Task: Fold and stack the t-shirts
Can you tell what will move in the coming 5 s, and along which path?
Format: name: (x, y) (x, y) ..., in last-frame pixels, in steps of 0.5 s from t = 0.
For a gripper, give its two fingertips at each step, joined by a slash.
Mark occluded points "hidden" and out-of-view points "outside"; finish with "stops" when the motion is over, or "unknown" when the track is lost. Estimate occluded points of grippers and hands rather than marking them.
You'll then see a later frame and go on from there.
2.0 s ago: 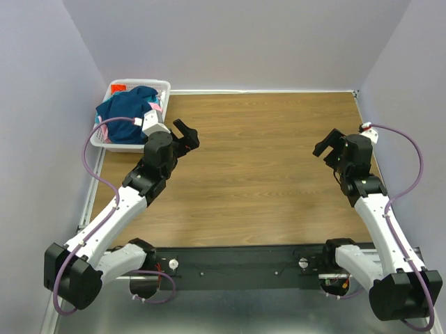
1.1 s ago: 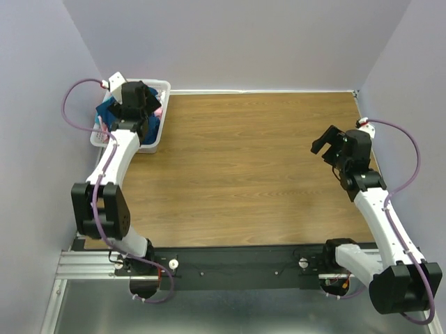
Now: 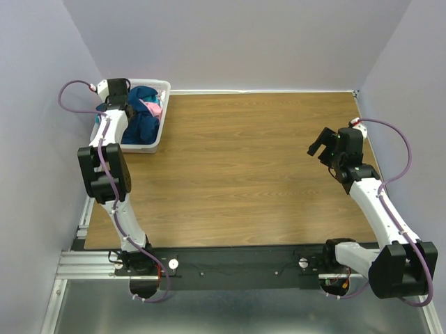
dark blue printed t-shirt: (132, 116) (136, 114) (123, 94) (187, 87) (251, 122) (248, 179) (248, 180) (247, 181) (247, 181) (245, 179) (243, 171)
robot's left gripper: (125, 118)/(125, 118) (110, 93)/(110, 93) (90, 51)/(90, 51) (148, 15)/(148, 15) (216, 68)/(217, 68) (190, 139)/(209, 135) (201, 177)/(220, 174) (213, 176)/(232, 173) (213, 173)/(231, 171) (210, 172)/(228, 169) (201, 164)/(219, 160)
robot's right gripper: (312, 147)/(332, 158) (313, 146)/(333, 157) (315, 143)/(335, 154) (316, 141)/(336, 152) (323, 135)/(344, 147) (309, 143)/(329, 153) (275, 169)/(295, 173) (260, 190)/(276, 192) (258, 191)/(270, 193) (264, 188)/(264, 188) (299, 147)/(299, 147)

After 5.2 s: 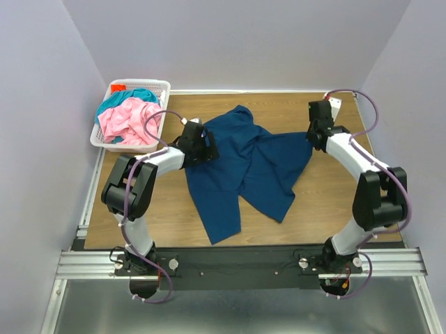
dark blue printed t-shirt: (242, 167) (248, 152) (251, 146) (251, 146) (251, 146) (251, 146) (251, 146) (251, 146) (251, 146) (255, 142) (256, 141)
robot's left gripper: (200, 159)/(218, 155) (200, 146)/(217, 142) (198, 127)/(217, 123) (201, 188)/(221, 187) (206, 210)/(226, 209) (209, 212)/(224, 212) (211, 212)/(223, 214) (212, 213)/(223, 216) (221, 215)/(221, 215) (210, 179)/(210, 179) (211, 170)/(211, 170)
robot's right gripper: (316, 136)/(316, 136) (328, 114)/(328, 114) (318, 97)/(340, 100) (314, 123)/(335, 132) (309, 140)/(329, 151) (310, 143)/(329, 154) (310, 144)/(330, 154) (310, 145)/(330, 155) (310, 145)/(330, 156) (303, 169)/(323, 180) (295, 186)/(310, 193)

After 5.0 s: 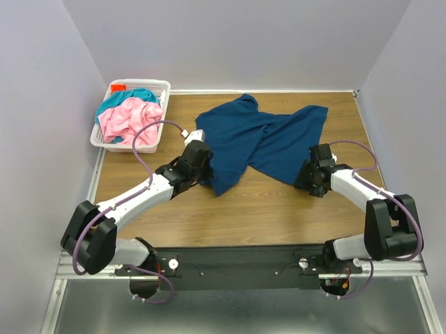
dark blue printed t-shirt: (256, 141) (256, 141) (256, 141) (256, 141) (255, 135) (239, 128) (213, 121) (227, 113) (236, 106) (232, 118) (233, 147)
robot's left gripper: (211, 170)/(211, 170) (209, 169)/(209, 169) (208, 168)/(208, 168) (208, 168)/(208, 168) (206, 162)/(206, 162) (175, 88)/(175, 88) (68, 48)/(68, 48) outside outside (170, 132)/(170, 132) (179, 170)/(179, 170)
robot's right gripper: (295, 186)/(310, 193) (297, 182)/(309, 189) (297, 177)/(310, 185) (300, 182)/(306, 186) (306, 177)/(306, 177) (330, 101)/(330, 101) (385, 57)/(385, 57) (345, 42)/(345, 42) (357, 22)/(357, 22) (324, 114)/(324, 114) (311, 178)/(311, 178)

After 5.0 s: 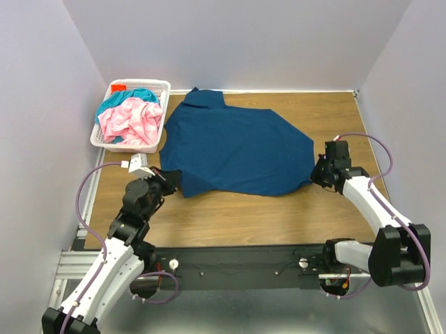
dark blue printed t-shirt: (233, 147) (233, 146) (221, 146) (224, 165) (245, 184) (243, 184) (242, 180) (243, 180) (247, 176) (251, 167) (252, 157)
robot's left gripper: (179, 170)/(179, 170) (178, 171)/(178, 171) (105, 103)/(105, 103) (31, 95)/(31, 95) (178, 57)/(178, 57) (190, 95)/(211, 95) (187, 123)/(208, 121) (195, 133)/(214, 131) (201, 132)/(219, 130) (206, 121)/(223, 118) (205, 113)/(221, 108)
robot's right gripper: (311, 178)/(311, 178) (317, 178)/(317, 178) (370, 104)/(370, 104) (426, 106)/(426, 106) (354, 113)/(354, 113) (324, 128)/(344, 139) (305, 135)/(325, 144) (297, 146)/(316, 155) (301, 142)/(320, 150) (304, 133)/(323, 140) (305, 124)/(323, 131)

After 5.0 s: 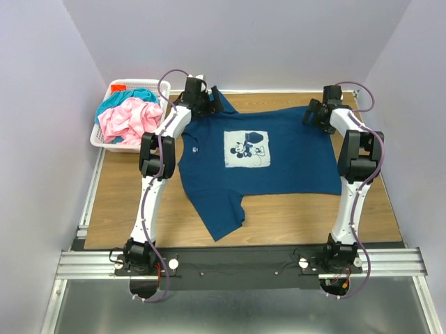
dark blue printed t-shirt: (252, 157) (252, 157) (252, 157) (252, 157) (252, 157) (252, 157) (253, 156) (253, 154) (253, 151) (254, 147) (255, 142)
robot's left gripper: (205, 113)/(221, 108) (201, 110)/(221, 107) (205, 202)/(227, 204) (208, 232)/(228, 234) (211, 236)/(223, 237) (210, 236)/(210, 236) (215, 223)/(215, 223) (216, 209)/(216, 209) (216, 189)/(216, 189) (213, 163)/(213, 163) (210, 140)/(210, 140)
robot's right gripper: (305, 124)/(323, 131) (314, 115)/(334, 126) (316, 137)/(335, 150) (316, 140)/(334, 153) (315, 142)/(334, 154) (318, 155)/(336, 169) (317, 180)/(332, 194) (317, 179)/(327, 189) (322, 182)/(322, 182) (320, 167)/(320, 167) (319, 156)/(319, 156)

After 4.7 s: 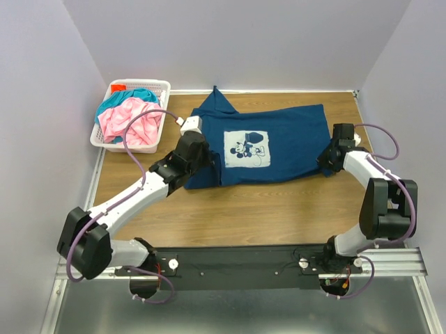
dark blue printed t-shirt: (254, 145) (255, 140) (255, 139) (255, 138) (255, 138) (254, 149) (252, 162) stops
robot's left gripper: (210, 153)/(210, 153) (208, 135)/(208, 135) (200, 127)/(207, 125) (189, 130)/(208, 126) (199, 154)/(217, 150) (194, 169)/(211, 164) (193, 181)/(212, 176) (197, 184)/(212, 180) (208, 180)/(208, 180) (212, 168)/(212, 168) (218, 159)/(218, 159)
robot's right gripper: (320, 164)/(320, 164) (318, 149)/(318, 149) (312, 140)/(319, 144) (308, 134)/(327, 144) (298, 146)/(316, 155) (301, 161)/(319, 171) (299, 171)/(318, 182) (299, 168)/(318, 178) (300, 169)/(318, 179) stops

